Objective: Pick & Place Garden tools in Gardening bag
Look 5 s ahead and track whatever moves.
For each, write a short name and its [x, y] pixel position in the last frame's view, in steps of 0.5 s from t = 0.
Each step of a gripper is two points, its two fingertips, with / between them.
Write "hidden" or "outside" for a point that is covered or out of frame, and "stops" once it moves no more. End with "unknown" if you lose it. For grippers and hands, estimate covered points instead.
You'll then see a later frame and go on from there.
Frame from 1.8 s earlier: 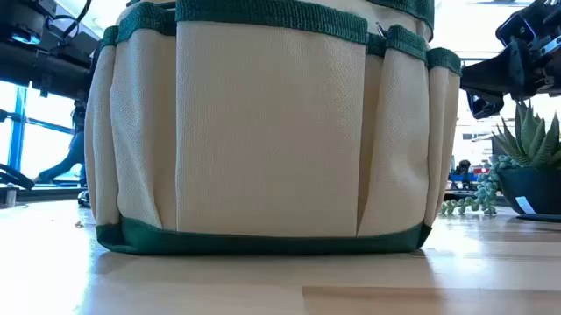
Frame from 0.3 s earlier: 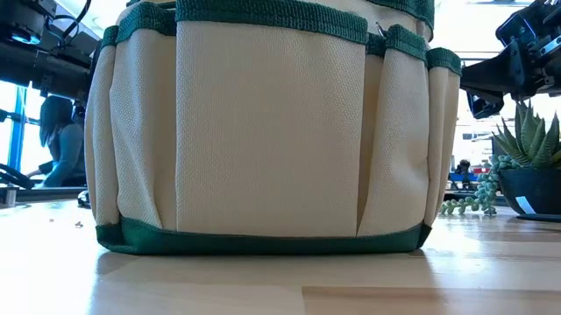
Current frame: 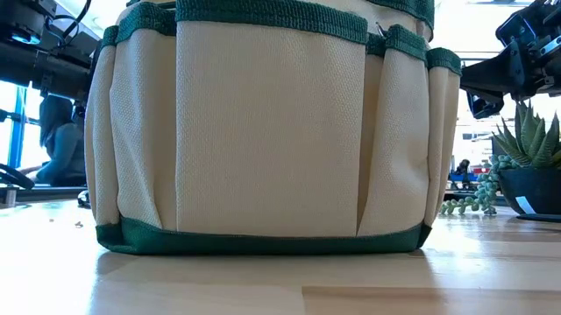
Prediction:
robot's left gripper: [153, 86]/[153, 86] [153, 86]/[153, 86] [153, 86]/[153, 86] [156, 70]/[156, 70] [160, 48]/[160, 47] [160, 34]/[159, 17] outside outside outside outside outside
robot's right gripper: [448, 78]/[448, 78] [448, 78]/[448, 78] [448, 78]/[448, 78] [447, 66]/[447, 66] [447, 51]/[447, 51] [451, 58]/[451, 58] [454, 78]/[454, 78] [429, 66]/[429, 66] [422, 77]/[422, 77] stops

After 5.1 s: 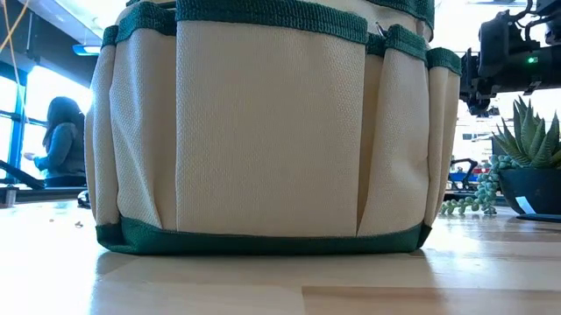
robot's right gripper: [419, 80]/[419, 80] [419, 80]/[419, 80] [419, 84]/[419, 84] [419, 86]/[419, 86] [419, 86]/[419, 86] [419, 87]/[419, 87] [419, 90]/[419, 90] stops

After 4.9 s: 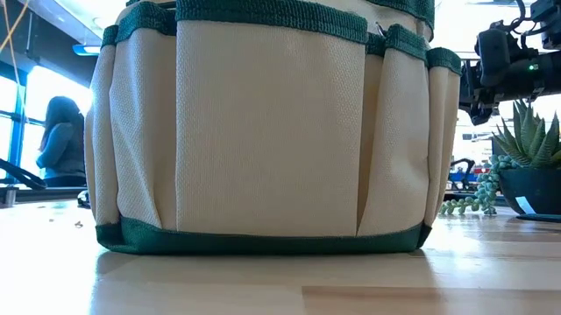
translucent green spray bottle: hidden [4, 75] [39, 31] hidden hidden hidden hidden hidden hidden hidden hidden
robot's right gripper: [419, 93]/[419, 93] [419, 90]/[419, 90] [430, 45]/[430, 45] [450, 13]/[450, 13] [468, 0]/[468, 0] outside [474, 6]/[474, 6] [473, 12]/[473, 12] [485, 4]/[485, 4] stops

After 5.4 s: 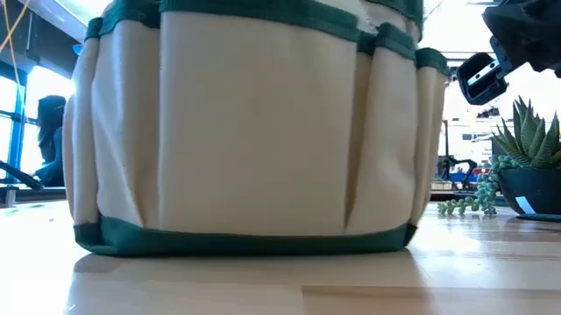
beige gardening bag with green trim: [254, 123] [224, 121] [222, 121] [193, 121] [166, 121] stops
robot's right gripper: [484, 14]/[484, 14] [484, 16]/[484, 16] [484, 16]/[484, 16] [484, 16]/[484, 16] [492, 13]/[492, 13] [506, 5]/[506, 5] [506, 5]/[506, 5] outside outside outside outside

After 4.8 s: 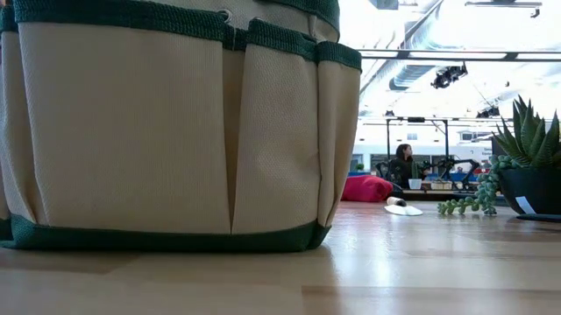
robot's left gripper: outside outside outside outside outside outside outside [225, 9]/[225, 7] [200, 67]/[199, 65] [177, 93]/[176, 91] [177, 114]/[176, 115]
robot's right gripper: outside outside outside outside outside [339, 18]/[341, 45] [330, 27]/[332, 51] [358, 79]/[368, 92] [378, 130]/[397, 136] [388, 169]/[410, 170] [384, 174]/[409, 175]

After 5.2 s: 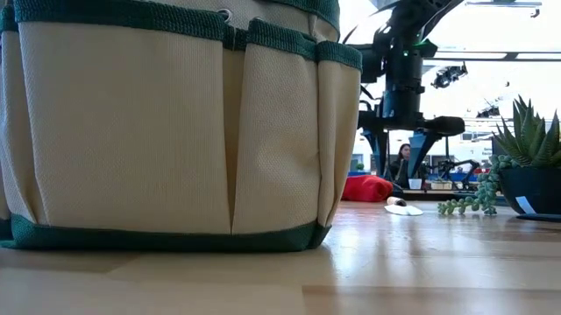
metal trowel with wooden handle: [402, 207] [402, 207] [402, 207] [407, 207] [412, 206] [408, 193] [394, 147] [395, 74] [393, 15] [386, 10] [389, 10]
robot's left gripper: [166, 124]/[165, 126] [149, 136]/[147, 139] [158, 137]/[157, 139] [158, 137]/[157, 140] [142, 150]/[139, 153] [128, 166]/[124, 168] [139, 168]/[137, 168] [157, 167]/[156, 166] [176, 164]/[176, 163] [181, 163]/[181, 161] [191, 160]/[192, 158]
robot's right gripper: [384, 174]/[410, 176] [390, 179]/[417, 180] [387, 203]/[414, 204] [392, 214]/[418, 214] [406, 214]/[411, 214] [387, 196]/[391, 195] [349, 133]/[352, 134] [349, 37]/[348, 41] outside outside outside

